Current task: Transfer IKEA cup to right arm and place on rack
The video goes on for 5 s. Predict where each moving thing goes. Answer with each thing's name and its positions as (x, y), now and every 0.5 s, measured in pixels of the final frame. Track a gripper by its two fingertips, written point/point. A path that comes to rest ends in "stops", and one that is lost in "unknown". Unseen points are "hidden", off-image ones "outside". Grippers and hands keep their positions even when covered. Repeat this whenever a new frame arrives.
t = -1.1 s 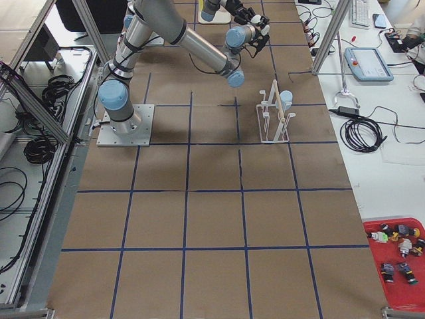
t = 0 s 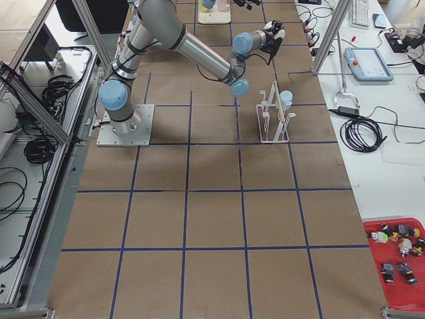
white cup: (276, 30) (287, 36) (295, 50) (301, 70) (307, 90) (306, 99) (303, 105) (300, 108) (297, 108) (292, 114) (287, 119)
robot's left gripper: (260, 5)/(252, 9) (262, 6)/(259, 10) (261, 5)/(261, 11) (242, 1)/(244, 7) outside outside outside outside stops
robot's right gripper: (282, 28)/(276, 40) (295, 33)/(292, 47) (303, 43)/(305, 57) (310, 65)/(316, 77) (311, 87)/(317, 99) (306, 99)/(312, 111) (304, 100)/(310, 111) (302, 99)/(307, 110) (301, 100)/(306, 112) (301, 102)/(305, 114) (298, 100)/(305, 116)

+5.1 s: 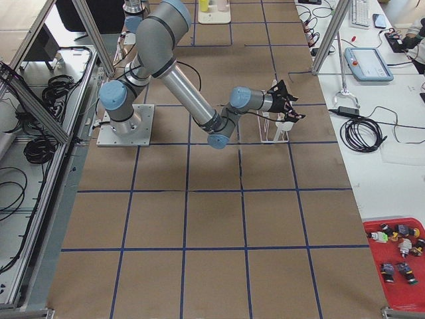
robot's right gripper: (298, 100)/(305, 116) (301, 90)/(309, 107) (298, 77)/(304, 94) (283, 68)/(286, 84) (249, 54)/(252, 70) (232, 47)/(236, 60) (224, 35)/(225, 47) (218, 40)/(219, 52) stops

